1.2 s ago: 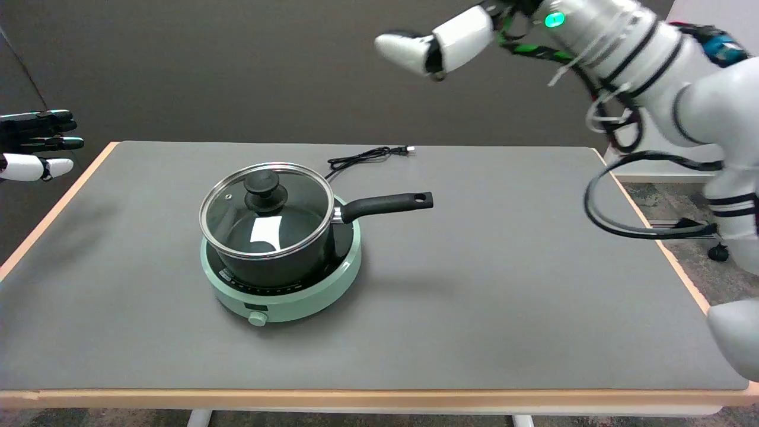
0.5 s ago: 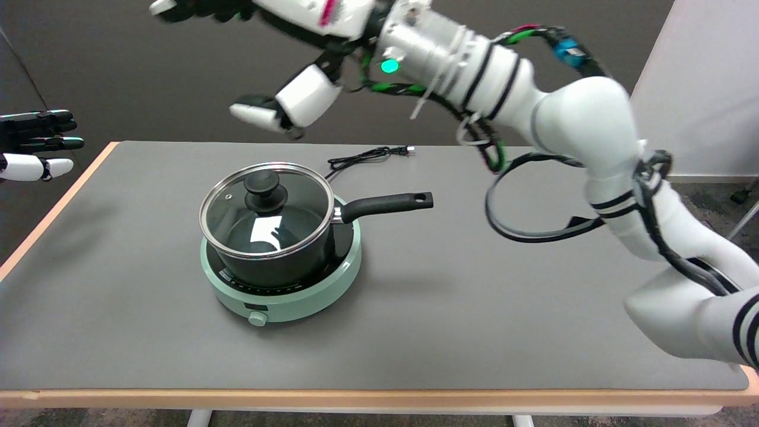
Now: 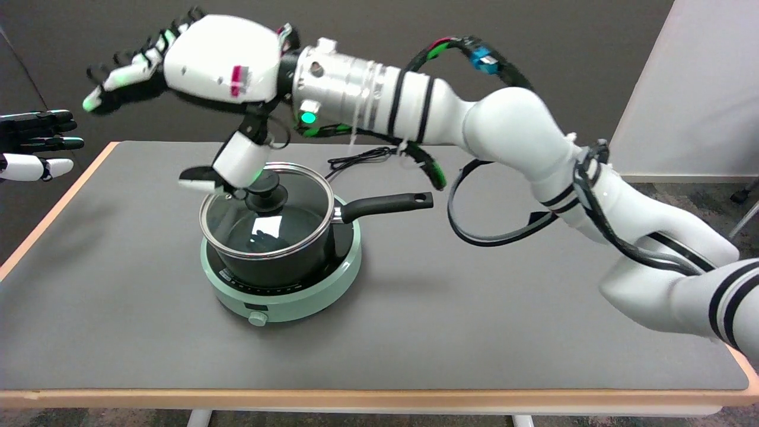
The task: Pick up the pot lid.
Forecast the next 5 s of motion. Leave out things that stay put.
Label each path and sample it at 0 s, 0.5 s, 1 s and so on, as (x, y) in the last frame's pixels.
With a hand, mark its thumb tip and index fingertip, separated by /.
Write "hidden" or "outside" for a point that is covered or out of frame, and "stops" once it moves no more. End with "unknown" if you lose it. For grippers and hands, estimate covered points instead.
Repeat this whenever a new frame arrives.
right robot hand: (180, 180)/(87, 107) (195, 204)/(117, 151) (223, 212)/(156, 169) (249, 210)/(187, 173) (266, 207)/(207, 176) (273, 209)/(219, 186) (276, 209)/(232, 191) (276, 205)/(244, 187) (276, 202)/(253, 188) (279, 200)/(260, 191) (283, 193)/(263, 184)

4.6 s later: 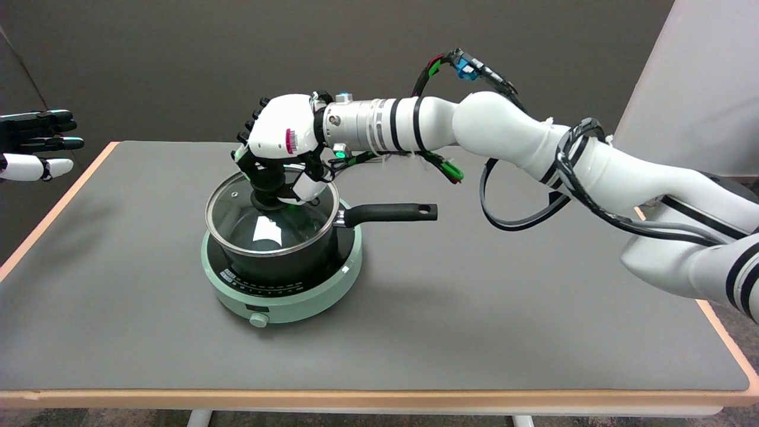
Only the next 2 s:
glass pot lid with black knob: (273, 209) (271, 199) (270, 188) (276, 166) (282, 146)
right robot hand: (280, 199)/(261, 191) (284, 191)/(263, 182) (288, 183)/(265, 173) (296, 163)/(273, 151) (302, 145)/(280, 130)

